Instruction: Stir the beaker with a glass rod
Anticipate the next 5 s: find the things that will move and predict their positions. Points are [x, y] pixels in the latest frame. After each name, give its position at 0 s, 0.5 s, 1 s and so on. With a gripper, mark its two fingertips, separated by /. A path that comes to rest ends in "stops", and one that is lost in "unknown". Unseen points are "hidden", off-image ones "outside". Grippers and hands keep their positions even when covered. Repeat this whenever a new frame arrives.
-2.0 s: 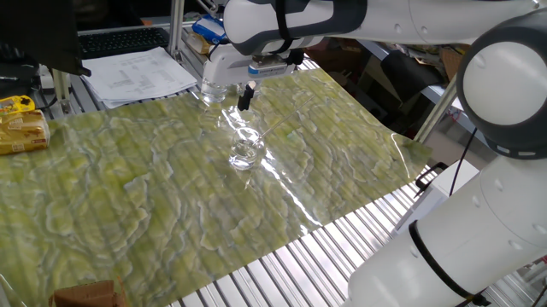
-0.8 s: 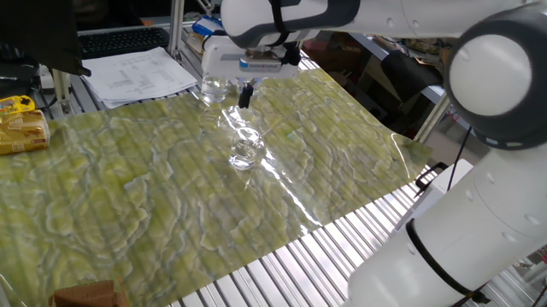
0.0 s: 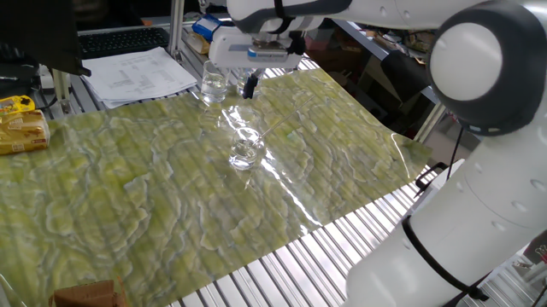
gripper: [247, 95]/[247, 95] [248, 94]/[248, 94] [248, 100]/[248, 100] [249, 100]/[249, 100] [249, 100]/[249, 100] [251, 99]/[251, 99] [259, 98]/[259, 98] [268, 96]/[268, 96] [276, 95]/[276, 95] [281, 95]/[281, 95] [286, 96]/[286, 96]

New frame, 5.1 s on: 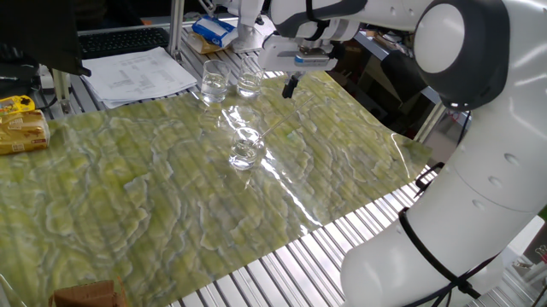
gripper: [286, 97]/[286, 97] [291, 98]/[291, 98] [294, 99]/[294, 99] [294, 99]/[294, 99] [294, 99]/[294, 99] [294, 99]/[294, 99] [294, 99]/[294, 99] [301, 99]/[286, 99] [308, 98]/[281, 100] [314, 104]/[287, 106] [318, 108]/[291, 109]

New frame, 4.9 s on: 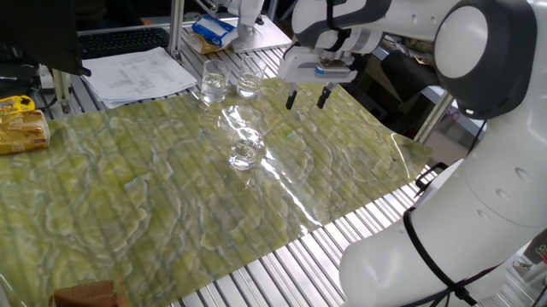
gripper: [318, 108]/[291, 109] [321, 108]/[294, 108] [321, 109]/[293, 108] [319, 108]/[292, 107] [318, 105]/[290, 104] [315, 101]/[287, 100] [312, 97]/[283, 96] stops

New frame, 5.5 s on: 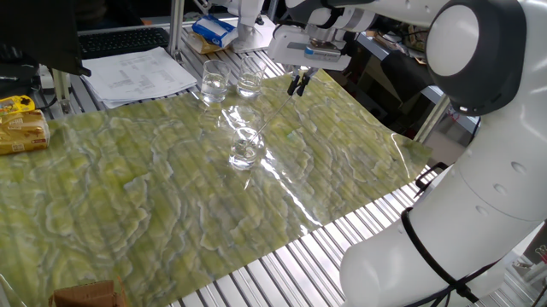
clear glass rod: [270, 119] [270, 119] [270, 115] [270, 114] [270, 114] [270, 114] [270, 114] [268, 116] [266, 117] [262, 118] [258, 116]
gripper: [309, 96]/[280, 94] [296, 94]/[292, 94] [292, 90]/[287, 90] [287, 84]/[283, 84] [286, 83]/[282, 83] [285, 82]/[282, 82] [285, 83]/[282, 82] [282, 86]/[278, 85] [280, 89]/[277, 88] [273, 90]/[269, 89] [268, 87]/[265, 86]

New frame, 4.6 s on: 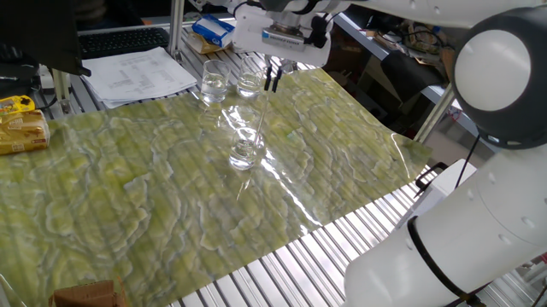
clear glass rod: [262, 118] [256, 116] [252, 113] [253, 114] [258, 119] [258, 119] [252, 117] stops
gripper: [271, 90]/[268, 89] [267, 86]/[264, 85] [261, 79]/[258, 79] [263, 81]/[260, 81] [271, 93]/[268, 92] [263, 89]/[260, 88] [262, 86]/[259, 85] [260, 77]/[257, 76] [264, 80]/[261, 79] [265, 83]/[262, 82] [261, 80]/[258, 79]

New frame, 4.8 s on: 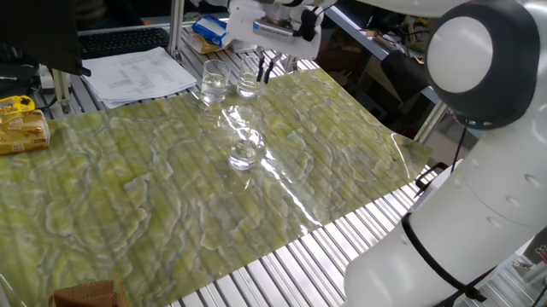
clear glass rod: [252, 114] [250, 112] [250, 111] [253, 113] [256, 114] [258, 116] [260, 117] [263, 120] [268, 120] stops
gripper: [264, 82]/[261, 81] [257, 76]/[254, 75] [261, 75]/[258, 74] [268, 78]/[265, 78] [272, 84]/[269, 83] [273, 85]/[270, 85] [275, 87]/[272, 87] [275, 87]/[272, 87] [275, 87]/[272, 87] [290, 95]/[257, 92] [290, 94]/[257, 92]

